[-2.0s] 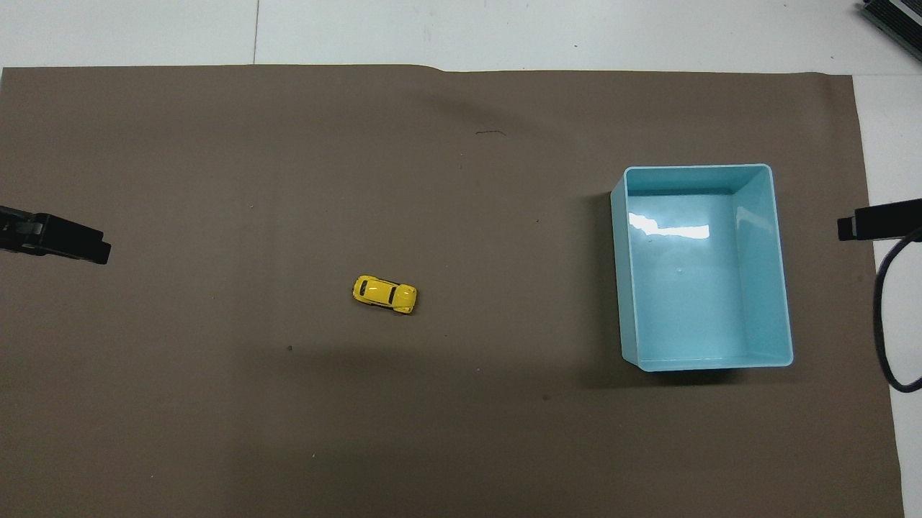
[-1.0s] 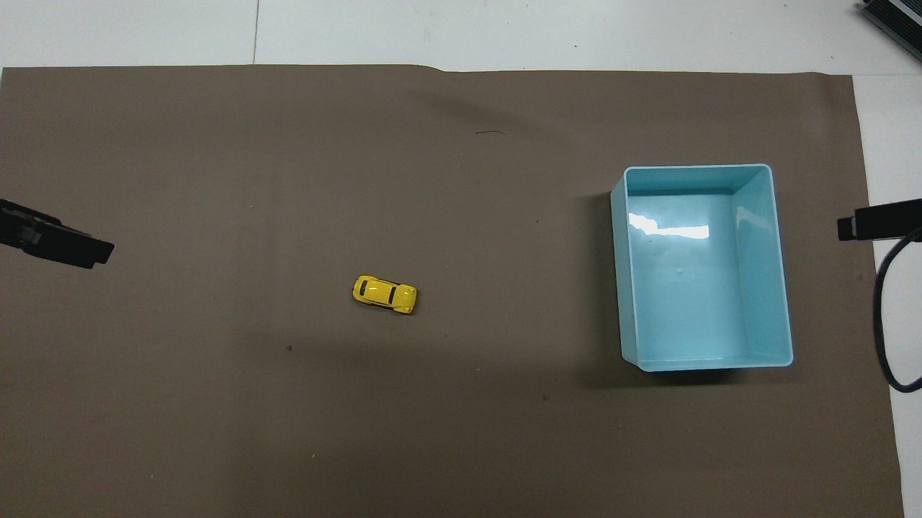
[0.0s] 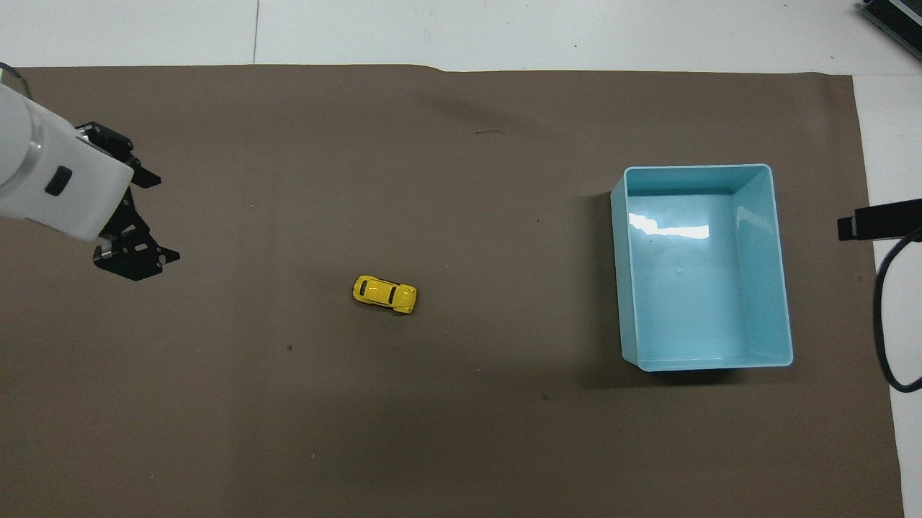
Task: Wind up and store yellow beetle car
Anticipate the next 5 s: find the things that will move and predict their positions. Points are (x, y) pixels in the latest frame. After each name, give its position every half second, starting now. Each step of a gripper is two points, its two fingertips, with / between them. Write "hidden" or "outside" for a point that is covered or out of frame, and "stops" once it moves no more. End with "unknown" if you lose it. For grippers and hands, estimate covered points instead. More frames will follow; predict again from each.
yellow beetle toy car: (385, 295) (385, 295) (385, 295) (385, 295) (385, 295) (385, 295) (386, 293) (386, 292) (346, 284) (317, 278) (298, 275)
robot's left gripper: (168, 255)/(150, 185) (248, 257)/(243, 194) (327, 279)/(324, 225) (368, 301)/(367, 249) (380, 312)/(380, 260) (382, 315)/(382, 273) (384, 306)/(383, 281) (376, 304)/(374, 279) (346, 297)/(343, 272) (315, 289)/(313, 264) (295, 286)/(294, 261)

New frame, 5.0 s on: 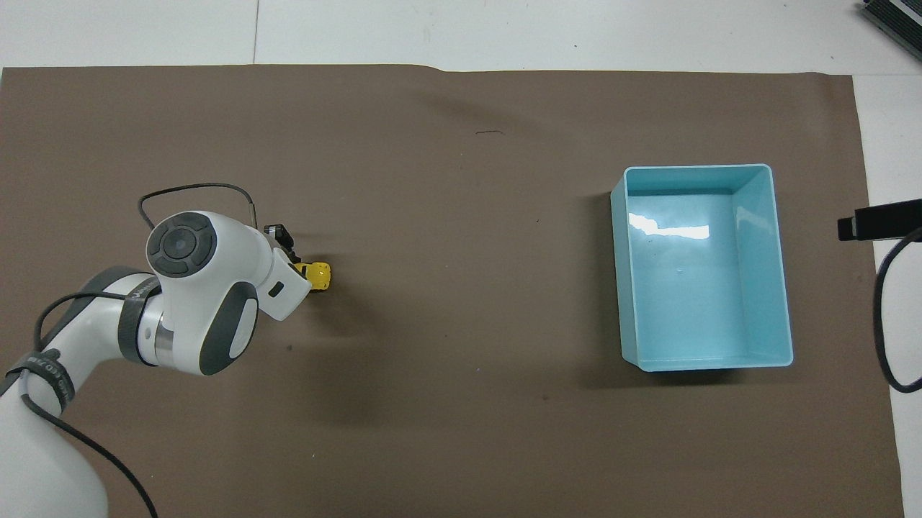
yellow beetle toy car: (298, 275) (306, 275) (385, 279) (571, 283) stops
robot's left gripper: (296, 286)/(294, 261) (287, 289)/(284, 250) (260, 256)/(242, 201) (211, 217)/(160, 180) (173, 199)/(100, 192) (116, 225)/(35, 225) (112, 225)/(30, 225) stops
robot's right gripper: outside/(847, 229) outside/(847, 229) outside/(849, 229) outside/(843, 246) (793, 260)/(731, 311) (762, 244)/(716, 308) (678, 231)/(646, 293) (639, 219)/(624, 279) (593, 233)/(585, 292) (581, 240)/(575, 294) (573, 247)/(569, 297)

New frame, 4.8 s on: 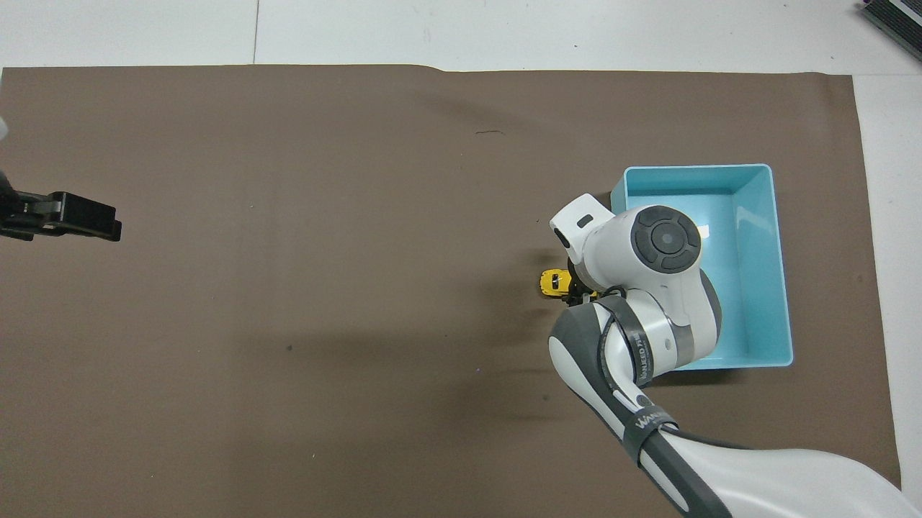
yellow beetle toy car: (571, 283) (571, 283) (571, 282) (567, 275) (566, 267) (576, 262) (642, 269) (698, 276) (690, 281) (683, 286) (680, 288)
robot's right gripper: (574, 245)/(570, 296) (574, 252)/(572, 296) (573, 263)/(572, 289) (567, 263)/(567, 285) (568, 249)/(567, 272) (626, 234)/(625, 259) (692, 240)/(694, 265) (698, 263)/(699, 286) (691, 269)/(692, 291) (684, 272)/(685, 293) (684, 258)/(686, 304)

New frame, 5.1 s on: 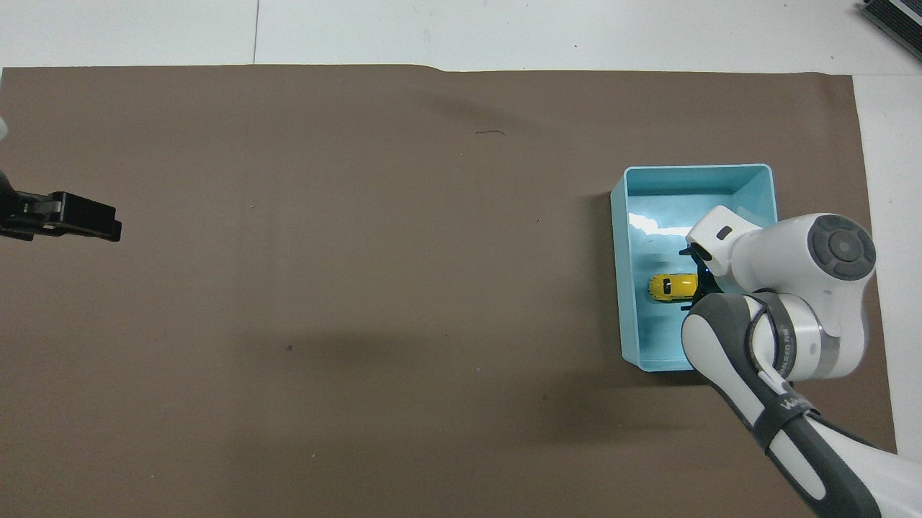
robot's right gripper: (685, 254)/(687, 304) (698, 229)/(701, 283) (735, 203)/(726, 263) (787, 197)/(755, 256) (831, 205)/(776, 251) (876, 223)/(801, 239) (883, 245)/(803, 237) (895, 247)/(813, 238) stops

